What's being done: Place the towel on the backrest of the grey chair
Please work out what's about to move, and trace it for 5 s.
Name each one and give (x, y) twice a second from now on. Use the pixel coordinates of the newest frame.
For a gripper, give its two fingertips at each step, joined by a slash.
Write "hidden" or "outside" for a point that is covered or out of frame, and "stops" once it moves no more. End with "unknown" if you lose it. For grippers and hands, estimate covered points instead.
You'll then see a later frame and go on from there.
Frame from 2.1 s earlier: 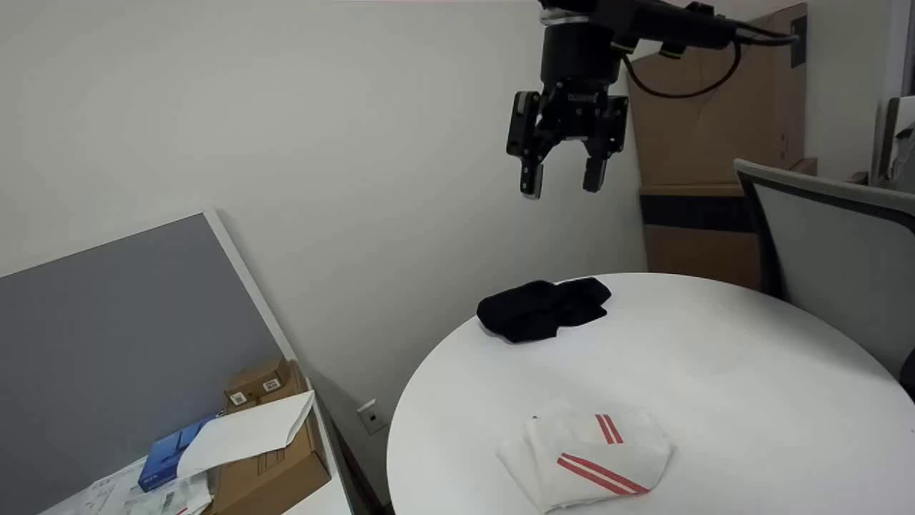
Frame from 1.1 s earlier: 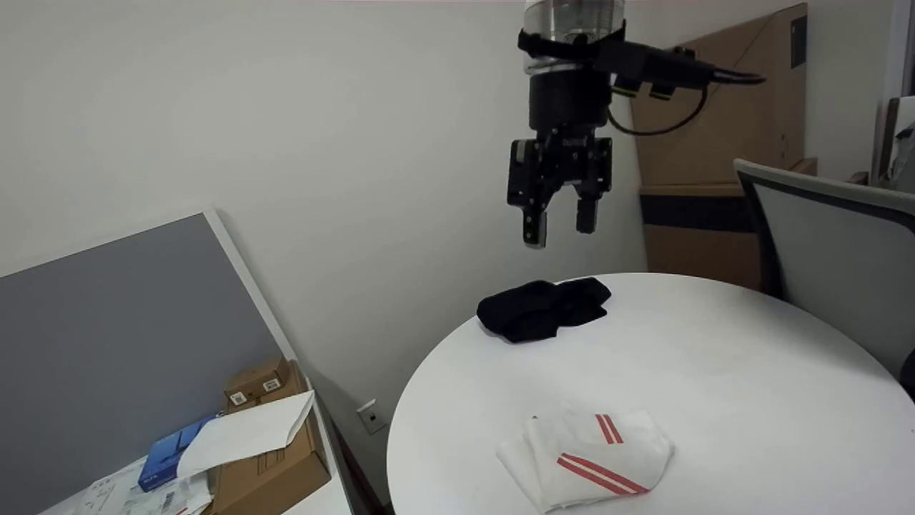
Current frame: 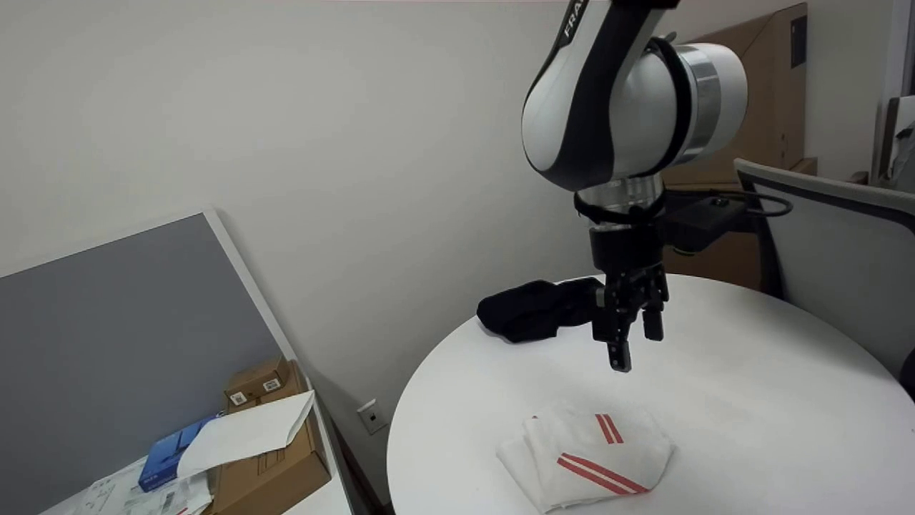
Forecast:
white towel with red stripes: (585, 456) (585, 456) (585, 456) (585, 456) (585, 456) (585, 457) (585, 458) (583, 456) (576, 451) (567, 421) (569, 366)
gripper: (654, 339)/(624, 369) (673, 347)/(642, 375) (678, 360)/(647, 385) (655, 382)/(627, 406) (640, 416)/(614, 441) (651, 450)/(628, 478) (657, 466)/(642, 486) (647, 475)/(645, 478) (626, 435)/(626, 436) (590, 330)/(589, 331) (564, 249)/(563, 250)

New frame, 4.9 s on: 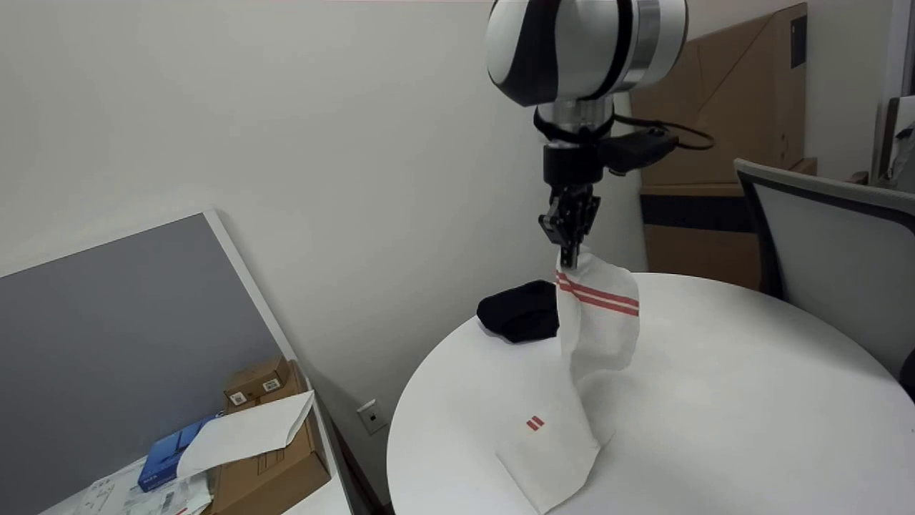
white towel with red stripes: (572, 379) (565, 329) (588, 263) (673, 162) (756, 132) (799, 182) (809, 214) (806, 235) (801, 251) stops
gripper: (572, 268)/(571, 268) (554, 197)/(553, 198) (594, 121)/(593, 121) (669, 12)/(669, 12) outside (878, 22)/(876, 22) outside outside outside outside (858, 78)/(812, 95)

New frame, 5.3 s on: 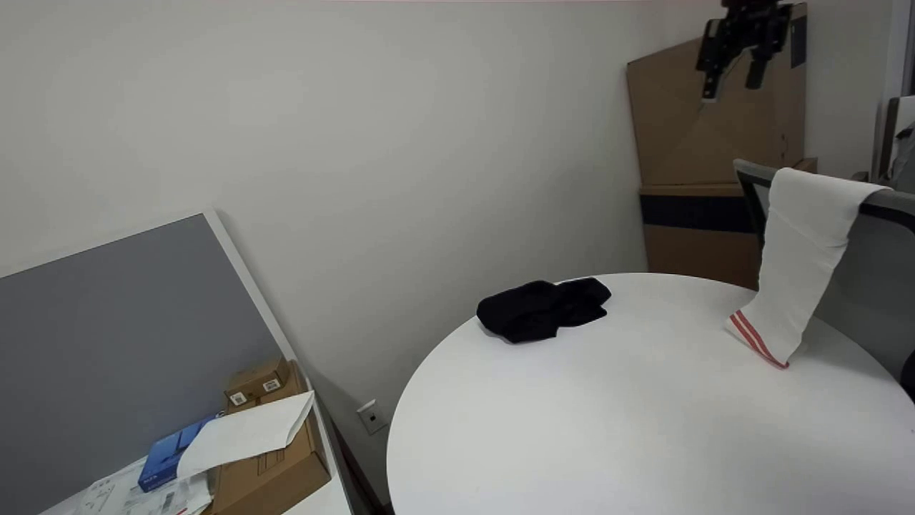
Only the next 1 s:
gripper: (750, 88)/(711, 103) (649, 143)/(612, 156) (616, 197)/(577, 213)

